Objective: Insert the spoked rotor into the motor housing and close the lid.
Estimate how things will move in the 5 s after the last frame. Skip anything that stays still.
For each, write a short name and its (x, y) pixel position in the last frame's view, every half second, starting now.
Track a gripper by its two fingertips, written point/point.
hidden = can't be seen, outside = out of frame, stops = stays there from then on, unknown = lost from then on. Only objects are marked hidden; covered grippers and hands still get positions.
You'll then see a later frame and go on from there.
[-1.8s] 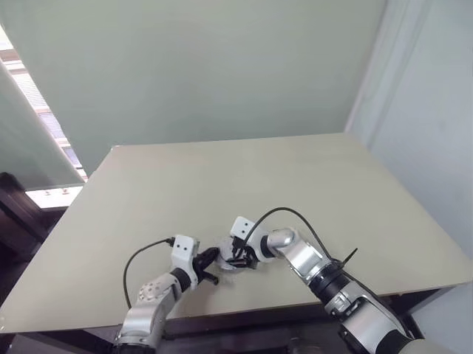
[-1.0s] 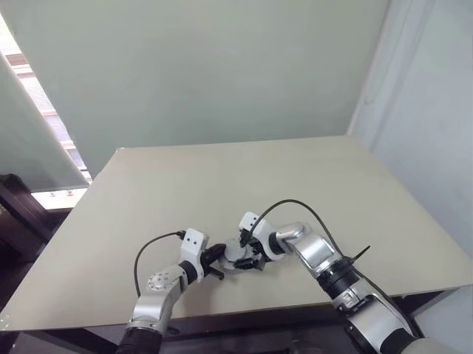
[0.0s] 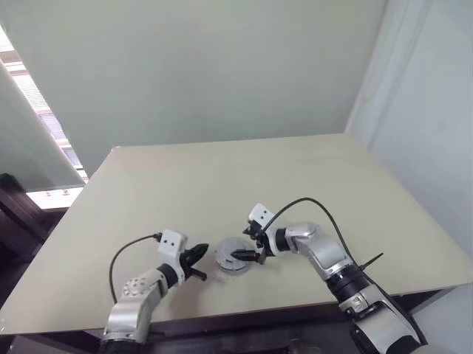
left gripper: (208, 245)/(207, 248) (201, 245)/(200, 248) (202, 248)/(201, 251) (203, 249)/(201, 251) (204, 249)/(202, 251) (206, 249)/(205, 251) (207, 249)/(205, 252) (213, 249)/(211, 252) (220, 248)/(218, 251) (227, 246)/(225, 249) (227, 246)/(226, 249)
right gripper: (230, 254)/(242, 232) (227, 258)/(239, 234) (226, 264)/(237, 240) (225, 263)/(235, 240) (224, 263)/(234, 240) (223, 261)/(234, 240) (222, 261)/(233, 240) (224, 261)/(232, 242) (226, 260)/(233, 243) (228, 259)/(233, 244) (235, 252)/(240, 244)

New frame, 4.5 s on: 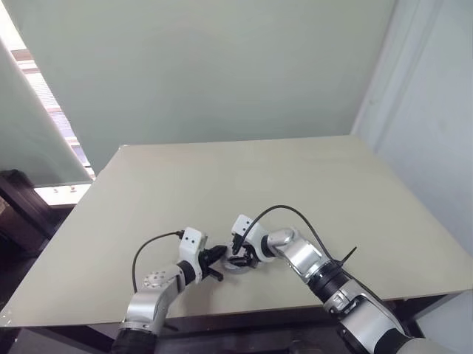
grey round lid: (237, 254) (238, 253) (238, 253) (239, 253) (237, 254) (233, 253) (229, 253) (226, 254) (223, 251) (218, 235) (213, 226)
grey motor housing: (238, 257) (238, 257) (239, 257) (239, 258) (238, 258) (234, 258) (230, 258) (228, 258) (224, 255) (219, 240) (214, 230)
left gripper: (227, 246)/(225, 249) (227, 246)/(226, 249) (228, 246)/(226, 249) (228, 246)/(227, 249) (227, 246)/(226, 249) (225, 246)/(224, 249) (215, 243)/(213, 246) (194, 235)/(193, 239) (176, 235)/(176, 238) (178, 239)/(179, 246) (199, 234)/(202, 250)
right gripper: (228, 259)/(233, 244) (235, 252)/(240, 244) (243, 245)/(248, 243) (248, 241)/(255, 246) (242, 245)/(255, 258) (240, 247)/(248, 258) (242, 249)/(244, 255) (239, 249)/(242, 255) (236, 247)/(238, 253) (232, 235)/(234, 241) (229, 225)/(231, 231)

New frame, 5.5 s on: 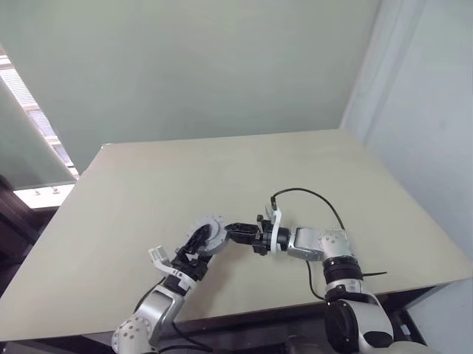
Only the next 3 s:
grey round lid: (209, 234) (209, 235) (204, 236) (184, 233) (161, 231) (160, 237) (154, 243)
grey motor housing: (210, 237) (209, 239) (204, 240) (185, 237) (162, 234) (161, 241) (155, 246)
left gripper: (208, 225)/(212, 241) (210, 226)/(212, 239) (207, 228)/(207, 240) (188, 225)/(189, 237) (167, 223)/(168, 234) (165, 228)/(165, 240) (140, 226)/(147, 243)
right gripper: (225, 227)/(227, 233) (224, 231)/(226, 237) (217, 228)/(221, 235) (217, 237)/(226, 229) (222, 254)/(237, 227) (224, 258)/(238, 231) (225, 260)/(239, 232)

